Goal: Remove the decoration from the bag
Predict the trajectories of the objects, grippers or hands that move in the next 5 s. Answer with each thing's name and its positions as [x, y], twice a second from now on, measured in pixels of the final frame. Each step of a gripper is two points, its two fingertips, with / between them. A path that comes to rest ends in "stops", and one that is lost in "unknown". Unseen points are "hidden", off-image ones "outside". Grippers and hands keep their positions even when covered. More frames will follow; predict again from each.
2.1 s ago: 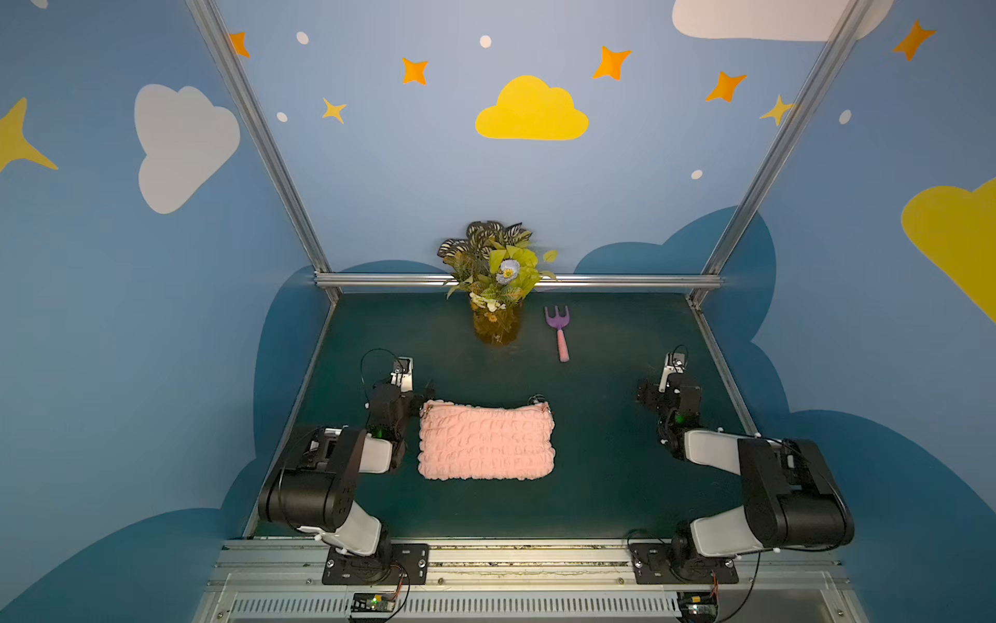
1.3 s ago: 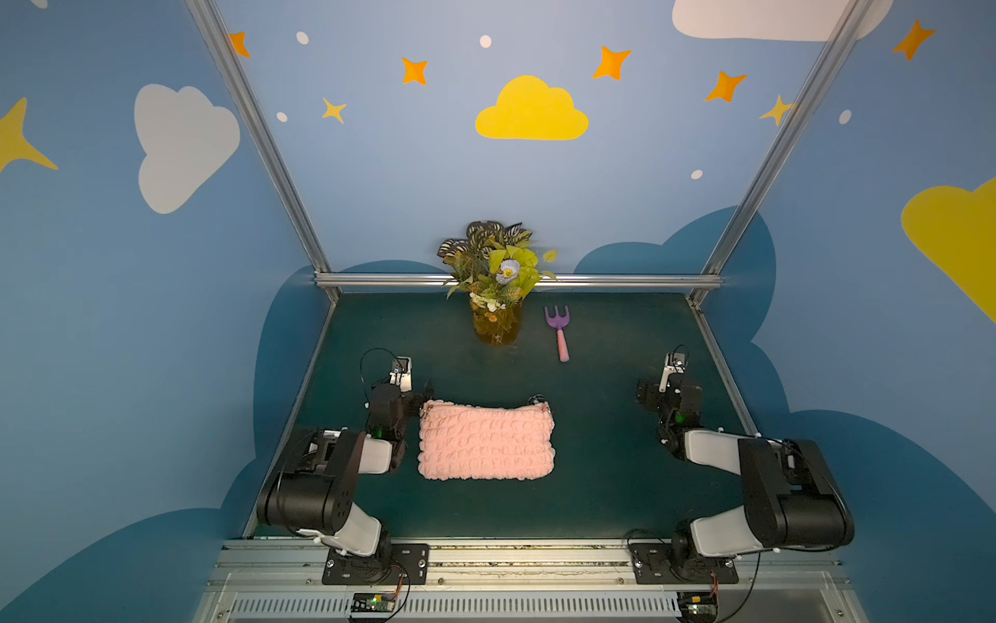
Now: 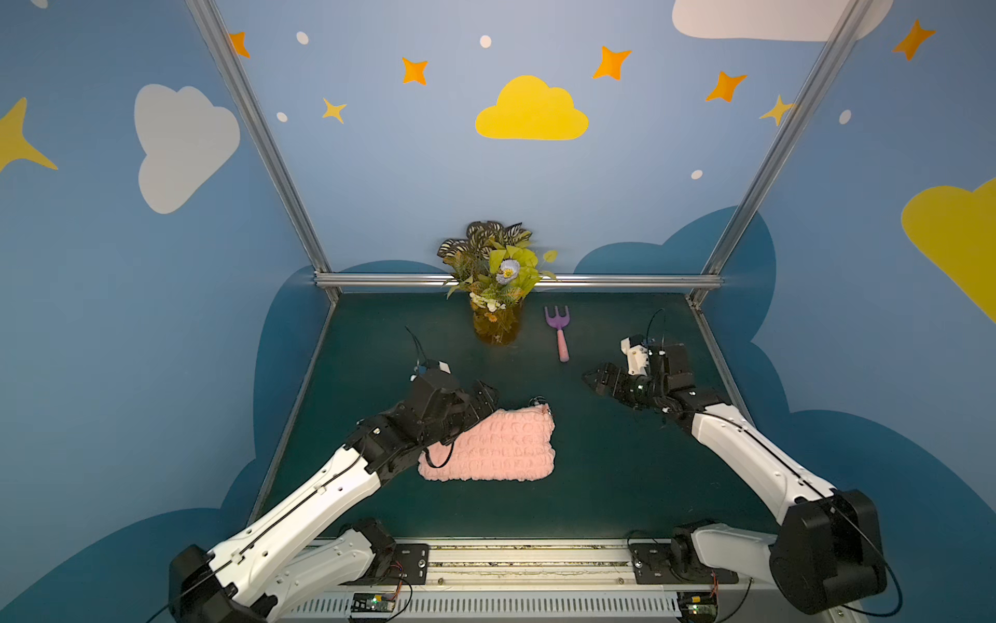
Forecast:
pink quilted bag: [486, 441] [486, 441] [487, 443] [490, 443] [490, 442] [491, 441] [492, 437] [495, 431] [513, 411] [531, 390] [515, 396]
white plush doll keychain: hidden hidden hidden hidden hidden hidden hidden hidden hidden [585, 367] [555, 401]
left gripper: [492, 396]/[495, 403] [510, 397]/[515, 407] [521, 399]/[525, 410] [524, 400]/[528, 411] [530, 398]/[533, 408] [534, 398]/[536, 407] [533, 396]/[534, 405] [531, 395]/[532, 401] [538, 378]/[538, 383] [537, 368]/[537, 372] [529, 371]/[529, 376]

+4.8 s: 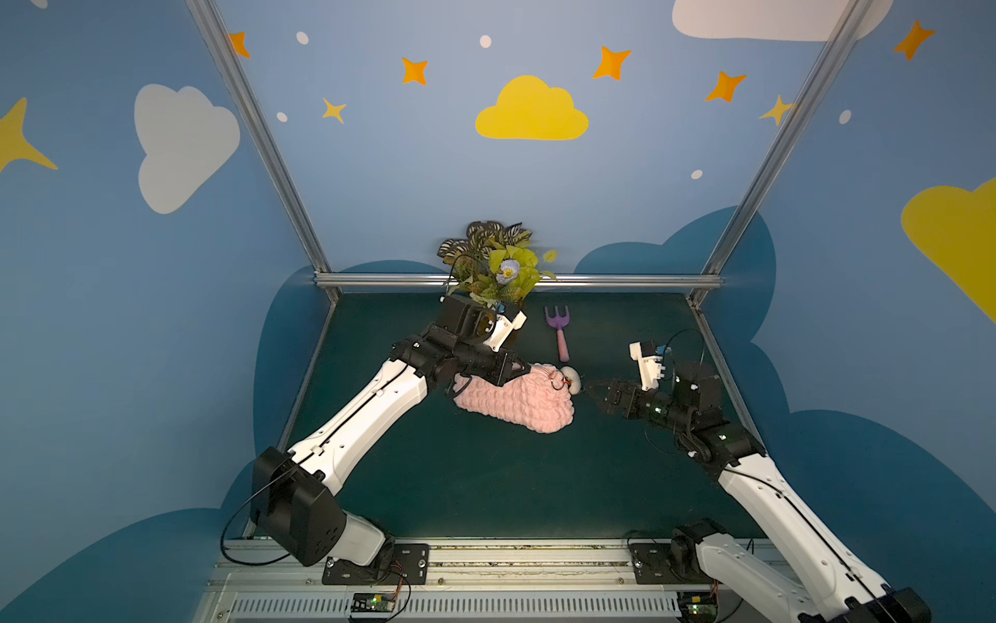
white plush doll keychain: [568, 380] [528, 442] [546, 441] [556, 436] [556, 436] [554, 436] [556, 438] [562, 439] [569, 439] stops
left gripper: [529, 368]/[529, 372] [528, 379]/[528, 384] [523, 382]/[523, 387] [527, 377]/[527, 382] [529, 375]/[529, 380] [528, 375]/[528, 379] [523, 367]/[523, 372] [518, 369]/[518, 375] [538, 389]/[538, 395] [549, 394]/[549, 403] [559, 400]/[559, 410]
right gripper: [591, 391]/[591, 397] [576, 389]/[576, 394] [560, 397]/[560, 403] [554, 411]/[555, 419] [546, 416]/[550, 425] [544, 417]/[548, 427] [551, 420]/[554, 428] [556, 421]/[559, 428] [561, 419]/[564, 426] stops

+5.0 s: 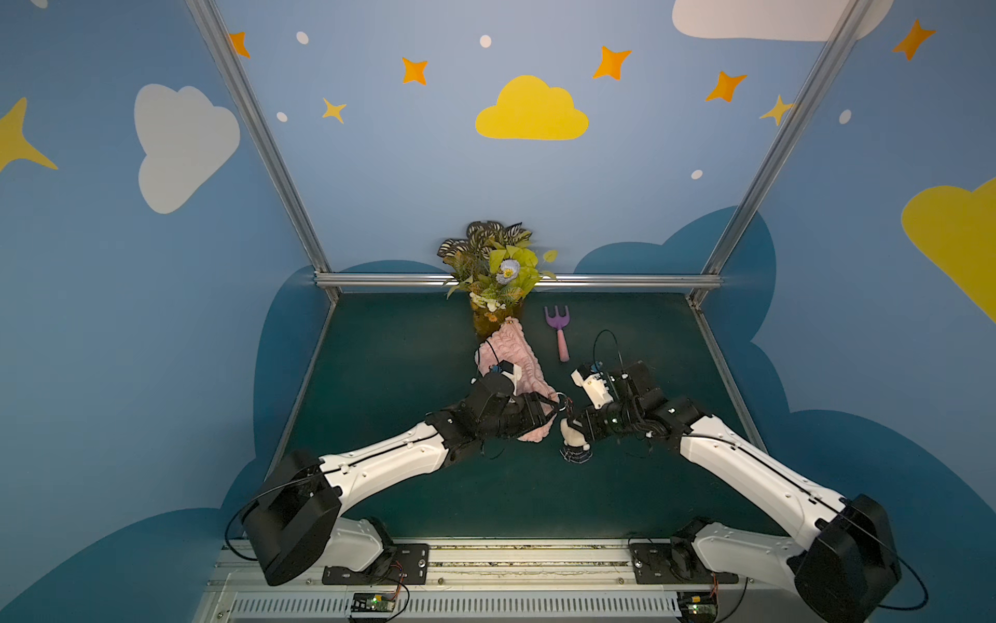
pink quilted bag: [515, 382] [515, 382] [517, 382] [517, 382] [518, 382] [520, 381] [524, 379] [527, 380] [535, 386] [520, 379] [509, 380]
white plush doll keychain: [574, 439] [576, 441] [576, 441] [577, 441] [578, 443] [577, 445] [572, 415] [570, 400] [568, 399] [556, 390] [549, 383]
left gripper: [559, 400]/[559, 410] [560, 399]/[560, 408] [563, 396]/[563, 403] [562, 399]/[562, 404] [562, 400]/[562, 405] [562, 393]/[562, 397] [555, 372]/[555, 377] [547, 346]/[547, 349] [546, 338]/[546, 342] [532, 332]/[532, 335] [520, 338]/[520, 341]
right gripper: [566, 417]/[570, 425] [566, 419]/[570, 427] [566, 419]/[570, 427] [568, 419]/[571, 427] [570, 422]/[573, 430] [569, 427]/[573, 435] [567, 426]/[570, 433] [572, 396]/[574, 407] [573, 350]/[570, 364] [553, 358]/[550, 370] [542, 364]/[544, 373]

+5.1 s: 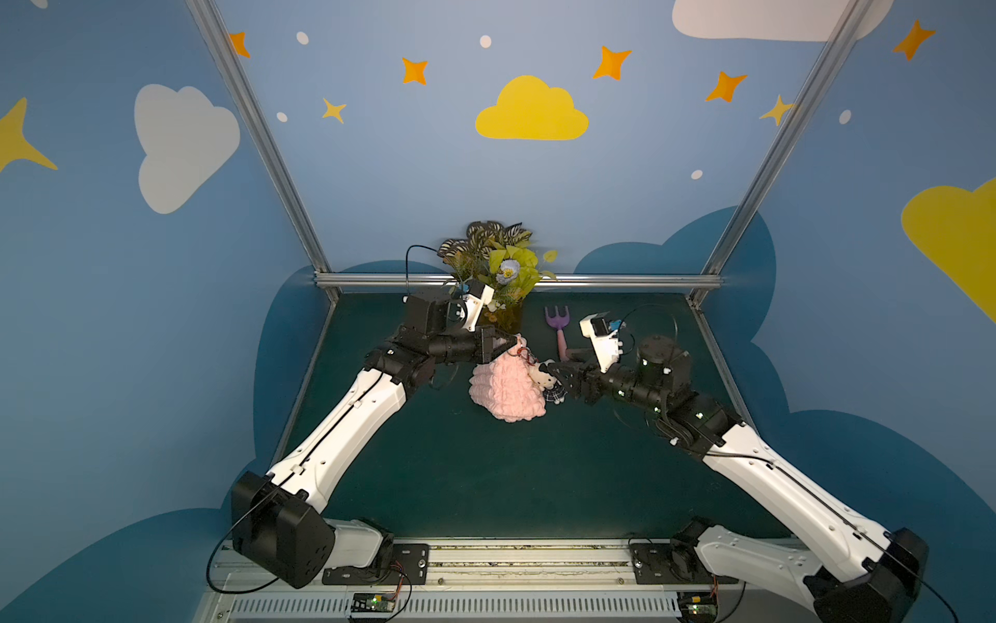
right gripper: [540, 364]/[543, 374] [531, 368]/[529, 377] [527, 364]/[528, 373] [526, 360]/[528, 369] [528, 358]/[529, 368] [530, 358]/[531, 367] [533, 361]/[533, 370] [535, 372]/[534, 383] [544, 365]/[543, 377] [540, 363]/[538, 374] [526, 374]/[523, 389]

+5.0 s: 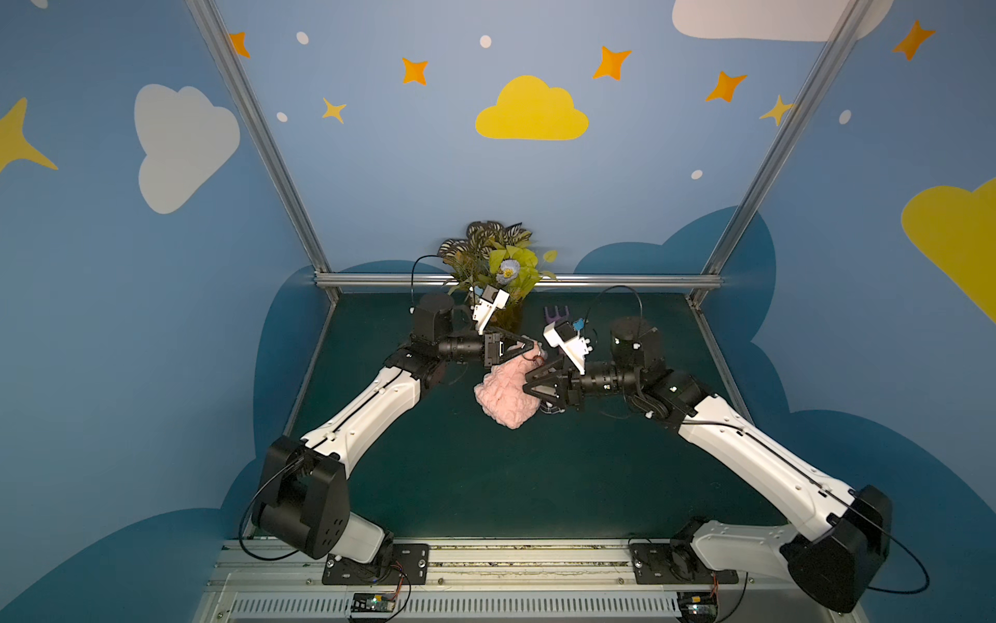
right gripper: [526, 374]/[523, 389] [560, 354]/[554, 368] [551, 354]/[549, 363] [540, 357]/[540, 364] [532, 366]/[534, 375] [548, 341]/[554, 356] [564, 317]/[574, 337] [572, 284]/[585, 309] [562, 271]/[563, 276] [563, 284]/[565, 289] [583, 320]/[584, 330]

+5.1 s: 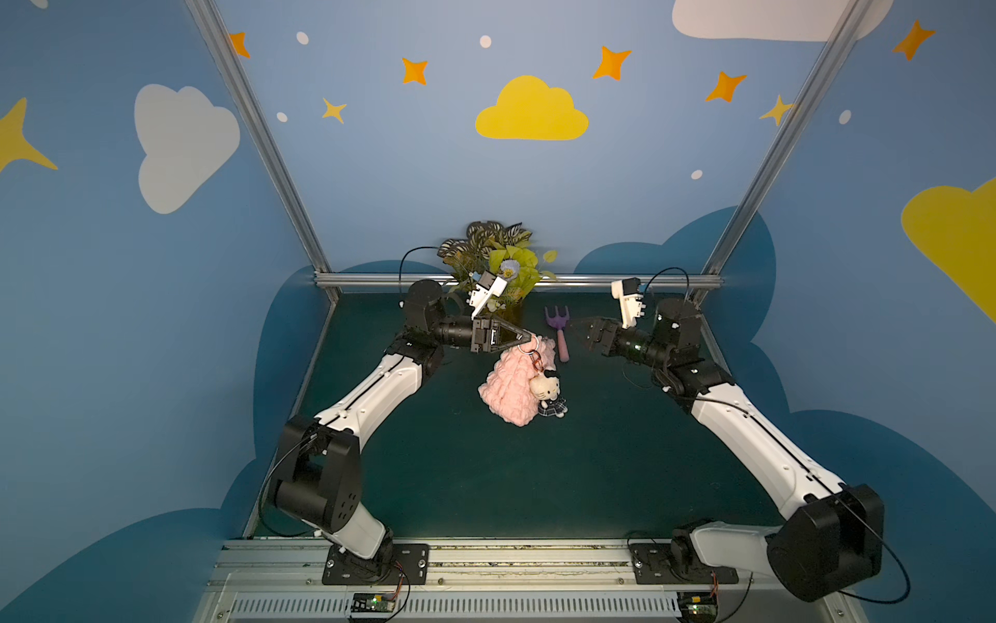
right gripper: [587, 327]/[588, 338] [551, 345]/[552, 356] [539, 358]/[540, 368] [533, 363]/[535, 372] [530, 363]/[532, 373] [529, 364]/[530, 374] [528, 364]/[529, 372] [527, 361]/[528, 369] stops

